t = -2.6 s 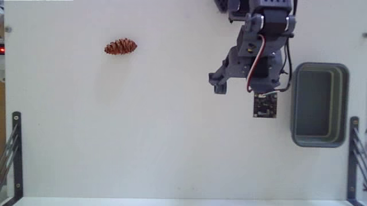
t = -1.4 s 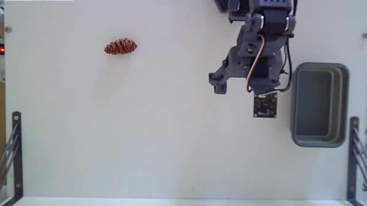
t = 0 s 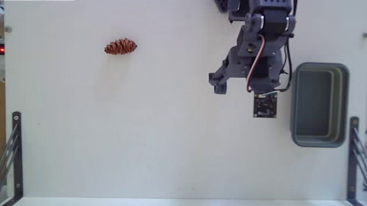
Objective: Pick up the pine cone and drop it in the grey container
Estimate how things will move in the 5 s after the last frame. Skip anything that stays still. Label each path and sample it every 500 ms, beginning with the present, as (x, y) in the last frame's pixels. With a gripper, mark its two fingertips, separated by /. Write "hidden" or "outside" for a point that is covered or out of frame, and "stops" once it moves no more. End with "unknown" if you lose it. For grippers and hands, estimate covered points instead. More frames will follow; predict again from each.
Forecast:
gripper: (248, 84)/(247, 38) (248, 84)/(247, 38) (248, 84)/(247, 38) (248, 84)/(247, 38) (248, 84)/(247, 38) (248, 84)/(247, 38) (248, 84)/(247, 38) (248, 84)/(247, 38) (246, 84)/(246, 38) (218, 79)/(233, 36) (190, 64)/(219, 30)

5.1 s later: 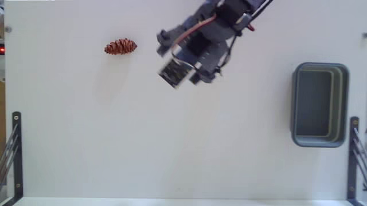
gripper: (185, 60)/(217, 28) (165, 38)/(207, 18) (163, 34)/(206, 17) (163, 34)/(206, 17) (160, 28)/(204, 14) (160, 28)/(204, 14) (154, 31)/(199, 17) (144, 37)/(189, 22) (133, 43)/(179, 28) (127, 47)/(173, 31) (124, 49)/(169, 33)

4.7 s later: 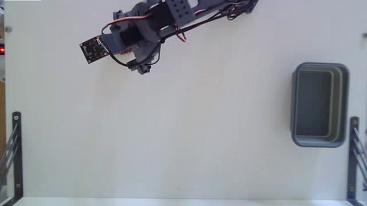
gripper: (125, 48)/(171, 32) (124, 49)/(169, 33) (123, 49)/(168, 34) (123, 50)/(167, 35) (124, 50)/(167, 36) (126, 51)/(168, 37) (126, 51)/(167, 38) (126, 51)/(167, 38) (126, 52)/(165, 39) (126, 52)/(163, 40) (125, 52)/(161, 40)

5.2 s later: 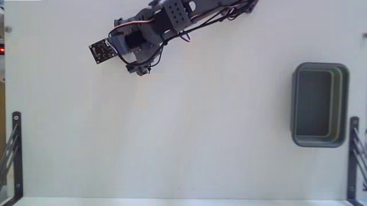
gripper: (125, 52)/(160, 41) (125, 52)/(158, 42) (125, 53)/(156, 43) (125, 53)/(153, 44) (125, 53)/(151, 44) (125, 53)/(149, 45) (124, 53)/(147, 46) (124, 53)/(144, 47) (124, 54)/(142, 48) (124, 54)/(139, 49) (124, 54)/(137, 49)

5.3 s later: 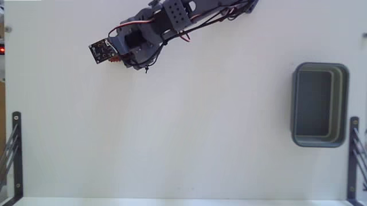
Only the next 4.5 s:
brown pine cone: (122, 54) (122, 54) (122, 54) (121, 53) (120, 52) (115, 51) stops
gripper: (124, 54)/(136, 50) (124, 54)/(135, 50) (124, 54)/(134, 50) (127, 52)/(137, 48) (124, 51)/(135, 48) (118, 51)/(129, 47) stops

